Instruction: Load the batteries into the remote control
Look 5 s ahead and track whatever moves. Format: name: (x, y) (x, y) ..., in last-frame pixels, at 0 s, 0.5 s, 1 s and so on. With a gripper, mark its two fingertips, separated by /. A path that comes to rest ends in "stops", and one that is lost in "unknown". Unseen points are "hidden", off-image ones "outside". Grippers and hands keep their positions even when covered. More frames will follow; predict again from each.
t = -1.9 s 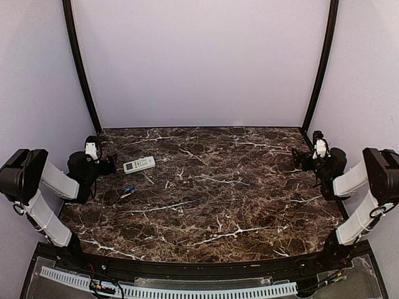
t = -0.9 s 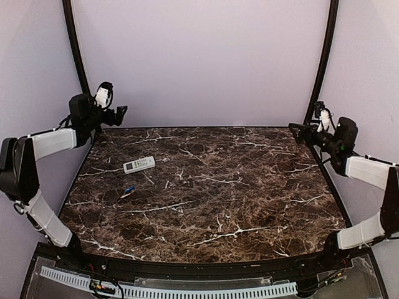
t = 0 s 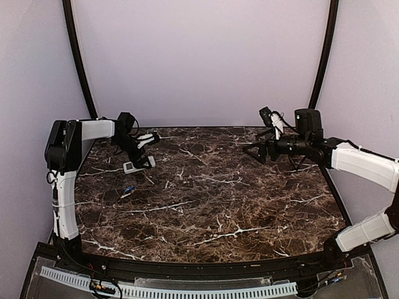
white remote control: (139, 164) (140, 164) (141, 164) (174, 141) (195, 147) (196, 144) (198, 145) (189, 128) (184, 132) (184, 130) (175, 121)
white battery cover: hidden hidden hidden hidden hidden hidden hidden hidden (195, 139) (195, 139) (187, 135)
robot's left gripper: (144, 153)/(150, 167) (144, 160)/(149, 171) (146, 160)/(149, 168) (174, 133)/(178, 146) (196, 136)/(199, 155) (198, 134)/(202, 153) (193, 122)/(208, 148) (177, 122)/(194, 114) (180, 135)/(192, 124) (185, 126)/(187, 122) (181, 117)/(183, 116)
robot's right gripper: (243, 150)/(255, 138) (241, 151)/(253, 139) (241, 148)/(253, 137) (231, 116)/(245, 113) (197, 144)/(207, 140) (201, 144)/(203, 143) (212, 147)/(213, 145) (203, 135)/(204, 131) (191, 140)/(192, 137) (190, 141)/(191, 137) (189, 154)/(203, 124)

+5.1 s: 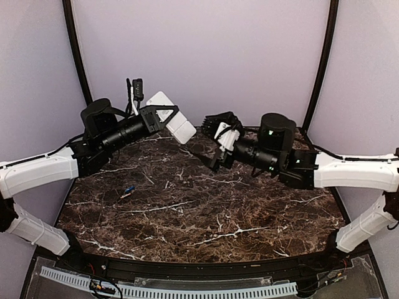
white remote control: (171, 118) (173, 121) (175, 126) (178, 135) (181, 144) (181, 143) (181, 141) (180, 141) (180, 142) (181, 144) (171, 137)
white battery cover: (185, 133) (187, 136) (189, 141) (191, 149) (193, 157) (193, 156) (192, 156) (191, 155) (191, 156) (193, 159) (206, 167)
robot's left gripper: (176, 110)/(178, 109) (176, 112)/(178, 112) (181, 119)/(184, 120) (183, 126)/(186, 128) (187, 136)/(190, 138) (186, 134)/(189, 135) (186, 134)/(189, 135) (185, 134)/(189, 135) (185, 133)/(188, 134) (185, 135)/(189, 137) (174, 127)/(178, 128)
robot's right gripper: (191, 152)/(206, 119) (194, 143)/(201, 139) (187, 140)/(194, 142) (190, 143)/(198, 146) (199, 156)/(210, 153) (190, 170)/(207, 146) (184, 164)/(197, 146) (184, 165)/(199, 146) (185, 162)/(195, 149) (187, 166)/(197, 153) (198, 176)/(207, 163)

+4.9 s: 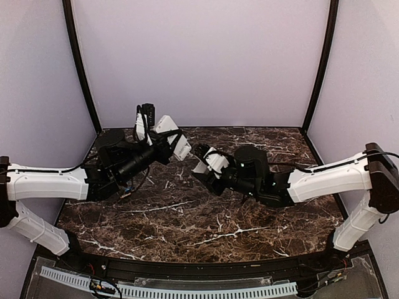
white remote control: (172, 138) (167, 135) (165, 135) (164, 135) (168, 137) (169, 138) (170, 137) (186, 173) (206, 221) (203, 228) (203, 229)
white battery cover: (202, 168) (218, 166) hidden (239, 201) (239, 201) (239, 201) (239, 201) hidden hidden (239, 201) (239, 201)
robot's left gripper: (177, 131)/(181, 132) (172, 127)/(175, 128) (170, 128)/(174, 129) (169, 127)/(173, 128) (171, 129)/(175, 130) (177, 133)/(181, 134) (178, 131)/(181, 132) (157, 131)/(180, 134) (131, 141)/(153, 137) (132, 148)/(155, 146) (134, 149)/(158, 151)
robot's right gripper: (194, 173)/(203, 160) (211, 172)/(220, 162) (236, 203)/(245, 197) (234, 205)/(247, 197) (202, 174)/(217, 155) (167, 159)/(182, 139) (168, 150)/(179, 137) (178, 165)/(186, 152) (213, 232)/(213, 219) (210, 237)/(209, 224) (210, 238)/(208, 221)

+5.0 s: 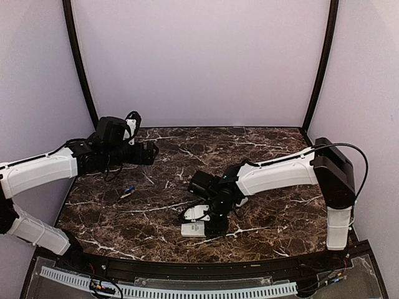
blue battery: (129, 189) (129, 189) hidden (129, 189) (130, 184) (133, 174) (135, 165) (175, 143) (193, 137) (195, 138) (196, 138)
robot's left gripper: (134, 148)/(158, 150) (127, 178)/(138, 188) (125, 187)/(136, 195) (128, 187)/(136, 192) (129, 187)/(134, 190) (129, 187)/(130, 188) (134, 170)/(136, 171) (176, 137)/(177, 137) (192, 133)/(193, 133) (196, 138)/(197, 139) (197, 139)/(198, 140)
robot's right gripper: (210, 238)/(208, 221) (204, 227)/(203, 208) (206, 232)/(205, 213) (206, 232)/(205, 214) (206, 232)/(205, 214) (206, 232)/(206, 215) (202, 214)/(205, 196) (201, 160)/(209, 149) (194, 150)/(198, 144) (195, 144)/(197, 141) (194, 149)/(196, 144)

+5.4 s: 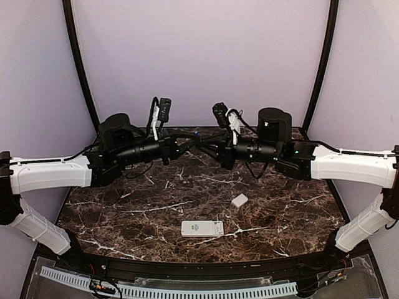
blue battery: (198, 138) (203, 142) (217, 159) (235, 188) hidden hidden (256, 232) (256, 232) (247, 221) (238, 209) (234, 209)
robot's left gripper: (199, 139)/(200, 139) (194, 138)/(201, 153) (181, 152)/(187, 176) (187, 184)/(194, 209) (183, 181)/(193, 205) (181, 181)/(192, 204) (181, 182)/(191, 206) (180, 182)/(191, 206) (184, 191)/(192, 217) (186, 216)/(185, 241) (189, 223)/(189, 238)
robot's right gripper: (196, 146)/(197, 145) (203, 149)/(203, 147) (217, 158)/(217, 156) (239, 198)/(240, 198) (256, 235)/(257, 234) (253, 235)/(258, 233) (251, 231)/(256, 228) (252, 229)/(255, 228) (252, 227)/(253, 227) (236, 204)/(236, 204) (231, 205)/(232, 204)

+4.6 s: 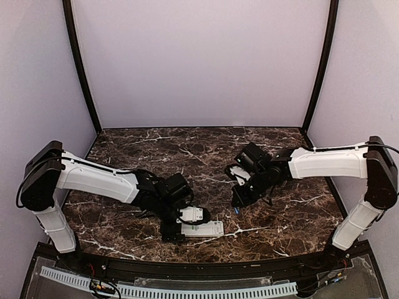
blue battery: (236, 209) (234, 209) (232, 205) (228, 161) (227, 154) (226, 153) (225, 157) hidden hidden hidden hidden
robot's left gripper: (185, 219)/(184, 243) (189, 224)/(190, 237) (192, 220)/(195, 236) (212, 177)/(222, 194) (217, 157)/(230, 170) (225, 155)/(230, 161) (225, 156)/(226, 158) (214, 172)/(215, 175) (215, 178)/(215, 181) stops
robot's right gripper: (233, 204)/(234, 204) (231, 204)/(231, 204) (230, 202)/(231, 201) (228, 156)/(228, 157) (229, 144)/(230, 144) (227, 146)/(228, 146) (226, 148)/(227, 148) (236, 146)/(245, 146) (224, 175)/(229, 176) (221, 180)/(224, 181) (220, 183)/(221, 183)

